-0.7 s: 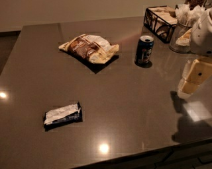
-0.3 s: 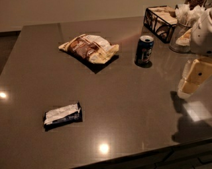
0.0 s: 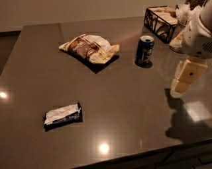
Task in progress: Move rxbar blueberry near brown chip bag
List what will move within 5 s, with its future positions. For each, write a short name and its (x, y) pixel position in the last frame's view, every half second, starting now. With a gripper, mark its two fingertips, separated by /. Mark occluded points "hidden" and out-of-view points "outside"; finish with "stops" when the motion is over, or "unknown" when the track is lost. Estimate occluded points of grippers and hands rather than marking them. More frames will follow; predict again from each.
robot gripper with yellow fingers: (175, 96)/(170, 45) (162, 102)/(157, 53) (150, 108)/(142, 59) (143, 113)/(131, 63) (143, 114)/(130, 65) (128, 117)/(112, 66) (108, 117)/(93, 68) (93, 119)/(78, 74) (82, 127)/(69, 84) (73, 134)/(62, 95) (64, 127)/(59, 109)

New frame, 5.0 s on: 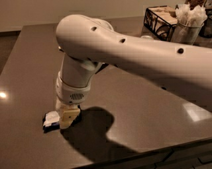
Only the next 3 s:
blue and white rxbar blueberry: (62, 117) (65, 117) (74, 107) (87, 93) (92, 79) (93, 67) (92, 61)
robot gripper with yellow fingers: (64, 127)/(59, 109) (66, 125)/(62, 108) (74, 112)/(71, 98) (86, 95)/(84, 84) (90, 80)/(90, 70) (91, 67)/(90, 59) (91, 57)/(89, 52)

